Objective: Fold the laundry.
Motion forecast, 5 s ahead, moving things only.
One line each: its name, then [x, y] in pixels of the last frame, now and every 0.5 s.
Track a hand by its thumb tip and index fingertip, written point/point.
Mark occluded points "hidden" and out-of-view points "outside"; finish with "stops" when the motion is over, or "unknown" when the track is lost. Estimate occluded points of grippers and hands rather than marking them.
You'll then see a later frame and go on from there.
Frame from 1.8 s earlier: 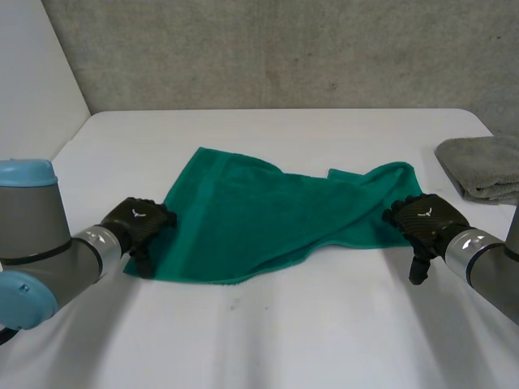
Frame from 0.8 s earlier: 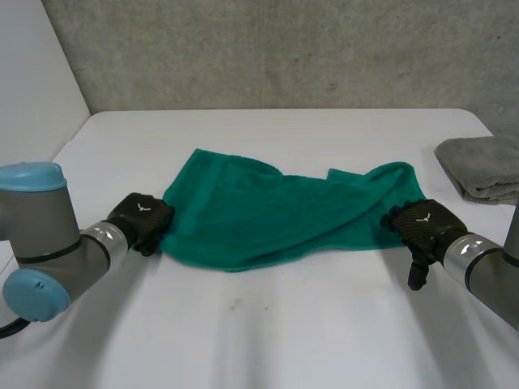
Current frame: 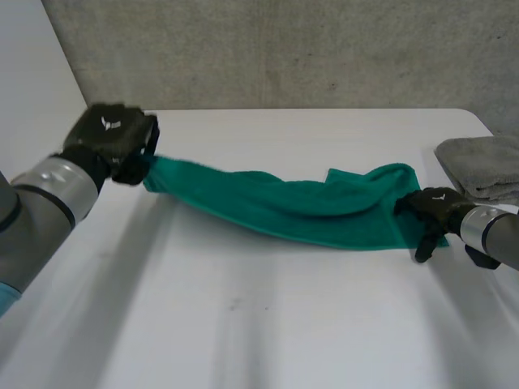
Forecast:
green towel: [302, 204] [264, 191] [259, 175] [245, 170] [236, 169] [235, 185] [233, 184] [230, 183] [229, 181] [307, 230] [289, 212]
left robot hand: [142, 174]/[151, 156] [175, 105]/[182, 80] [174, 71]/[179, 46] [151, 37]/[155, 11] [136, 23]/[138, 1] [132, 54]/[135, 26] [132, 57]/[135, 30] [132, 59]/[135, 34] [129, 62]/[131, 38] [102, 199]/[109, 184] [112, 203]/[118, 188]
right robot hand: [420, 259]/[397, 211] [335, 262]/[333, 208] [325, 236]/[332, 188] [347, 224]/[341, 182] [355, 270]/[342, 204] [367, 279]/[345, 235] [355, 265]/[337, 225] [343, 252]/[328, 215] [345, 192]/[333, 171] [515, 186]/[485, 158] [469, 196]/[444, 170]

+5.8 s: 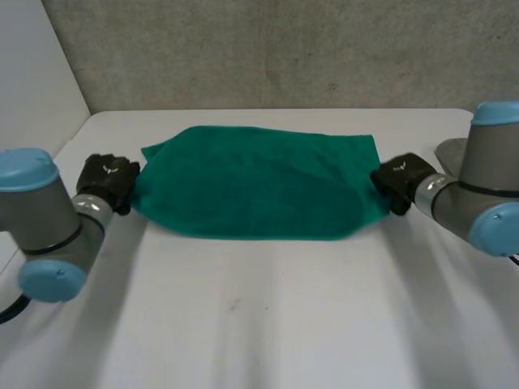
green towel: [260, 182] [271, 235] [273, 232] [272, 227] [272, 229] [276, 237] [279, 243] [281, 245] [282, 247] [275, 253] [274, 254]
left robot hand: [126, 210]/[134, 194] [104, 242]/[119, 222] [125, 209]/[135, 180] [126, 190]/[138, 126] [132, 228]/[143, 160] [133, 228]/[146, 158] [146, 227]/[160, 156] [189, 226]/[209, 153] [192, 225]/[210, 149] [246, 262]/[263, 188] [246, 258]/[264, 183]
right robot hand: [397, 211]/[378, 188] [447, 247]/[416, 222] [425, 203]/[407, 172] [440, 182]/[424, 124] [405, 260]/[387, 223] [294, 260]/[277, 233] [236, 265]/[221, 245] [348, 275]/[334, 249] [288, 238]/[268, 208] [301, 267]/[277, 204] [320, 266]/[294, 201]

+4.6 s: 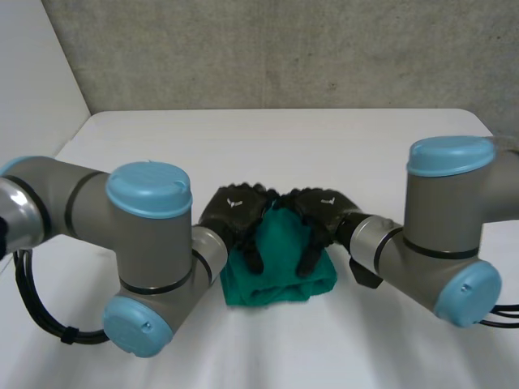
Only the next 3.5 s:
green towel: [274, 254] [274, 254] [274, 254] [270, 240] [308, 220] [397, 196] [439, 173] [481, 150]
left robot hand: [257, 270]/[273, 195] [243, 251]/[264, 174] [241, 221]/[274, 135] [242, 216]/[276, 128] [241, 216]/[274, 128] [240, 217]/[272, 128] [239, 220]/[270, 133] [238, 224]/[268, 138]
right robot hand: [303, 272]/[278, 203] [326, 261]/[300, 195] [305, 295]/[278, 224] [293, 276]/[271, 224] [329, 239]/[312, 203] [418, 204]/[403, 170] [463, 180]/[449, 147] [507, 156]/[496, 123]

